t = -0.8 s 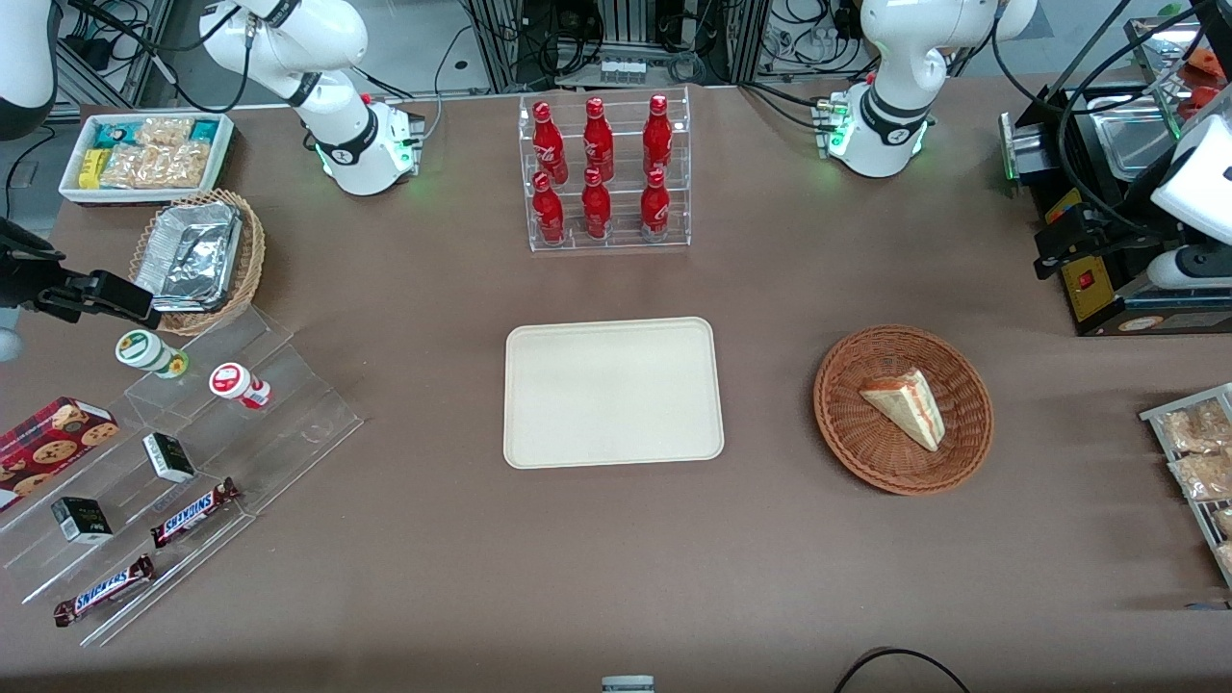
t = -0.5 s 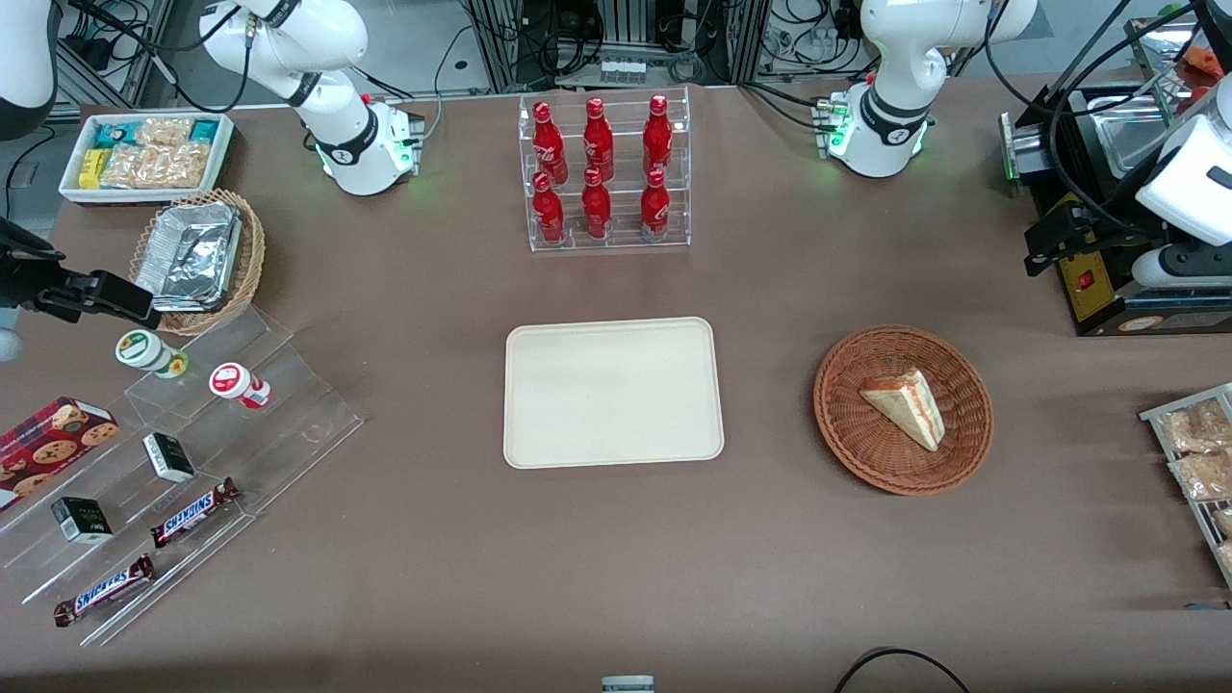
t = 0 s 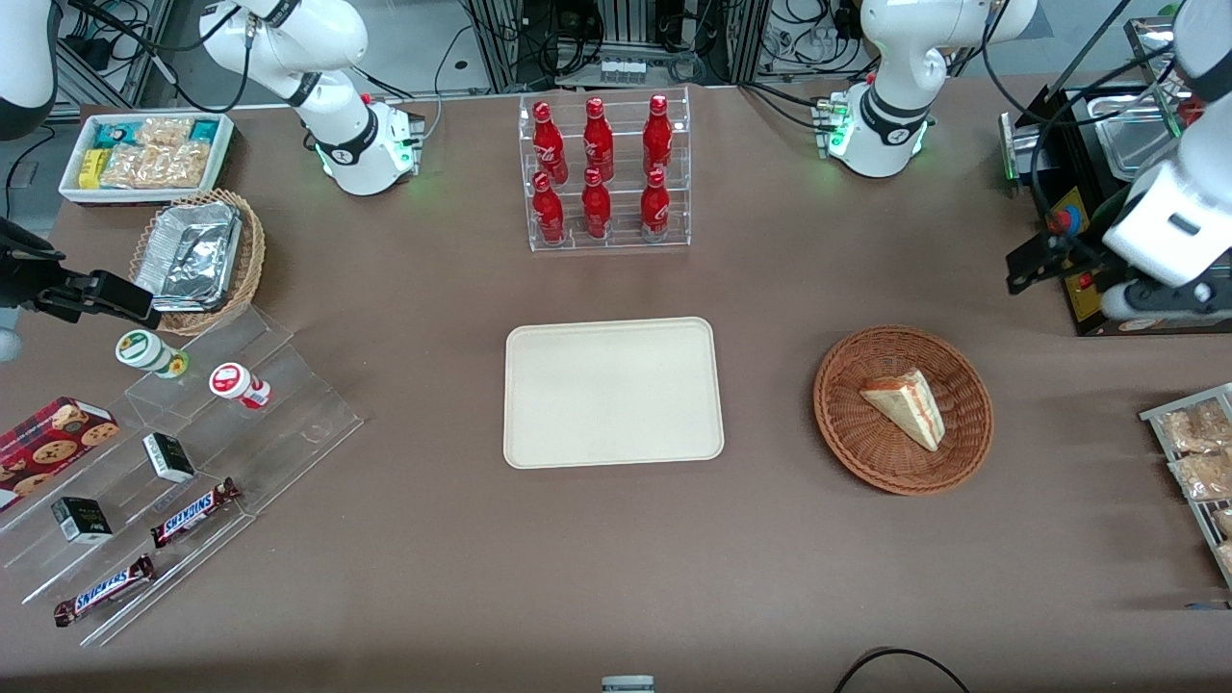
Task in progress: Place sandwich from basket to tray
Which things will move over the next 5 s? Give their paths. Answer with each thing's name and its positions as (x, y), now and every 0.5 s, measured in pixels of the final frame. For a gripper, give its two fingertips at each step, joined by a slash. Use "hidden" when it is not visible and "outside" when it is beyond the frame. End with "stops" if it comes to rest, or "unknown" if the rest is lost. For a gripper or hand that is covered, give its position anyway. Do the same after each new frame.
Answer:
triangular sandwich: (909, 406) (909, 406) (909, 406) (909, 406) (909, 406) (909, 406) (912, 411) (853, 412) (775, 413) (698, 414) (640, 409)
gripper: (1014, 286)/(1093, 284) (965, 351)/(1031, 342) (928, 382)/(980, 362) (896, 398)/(940, 373) (887, 398)/(930, 373) (888, 407)/(927, 382) (898, 404)/(914, 394) (920, 395)/(929, 390) (801, 382)/(812, 379) (684, 381)/(695, 380) (629, 384)/(639, 384)

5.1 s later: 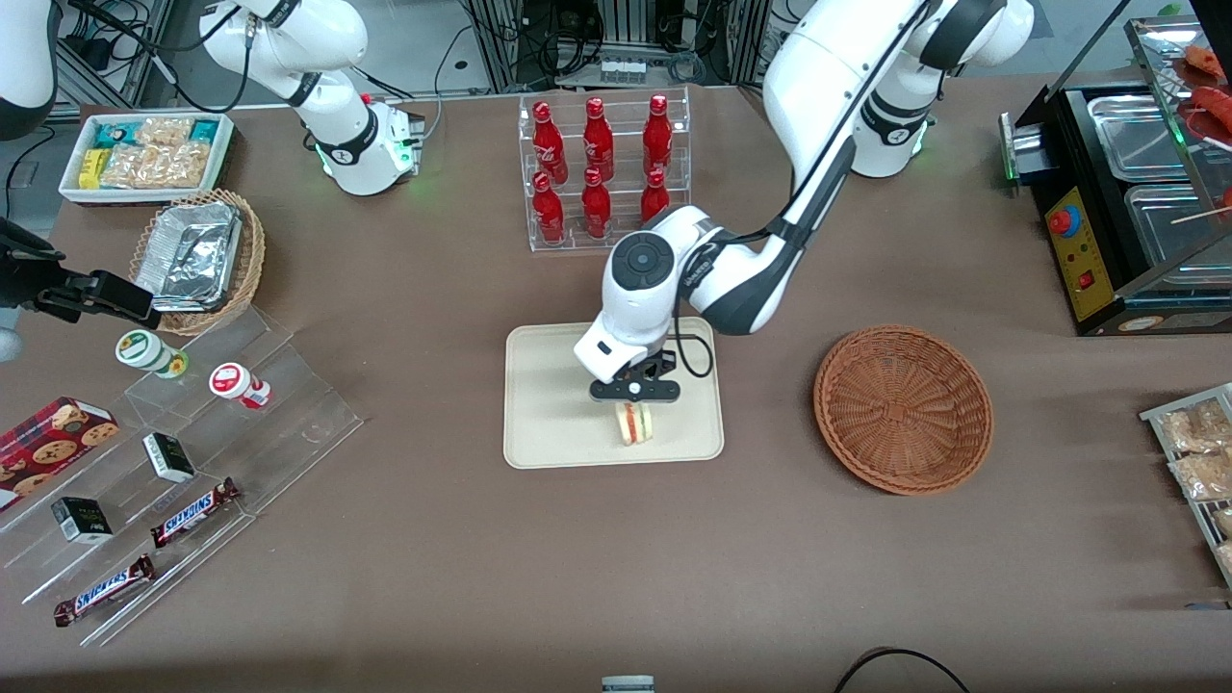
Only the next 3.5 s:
triangular sandwich: (631, 408) (617, 395) (612, 386) stops
gripper: (624, 382)/(635, 382) (612, 370)/(622, 371) (608, 365)/(618, 366) (582, 369)/(628, 374) (631, 362)/(694, 361) (790, 366)/(859, 350) (934, 348)/(1011, 339) (1015, 305)/(1096, 302)

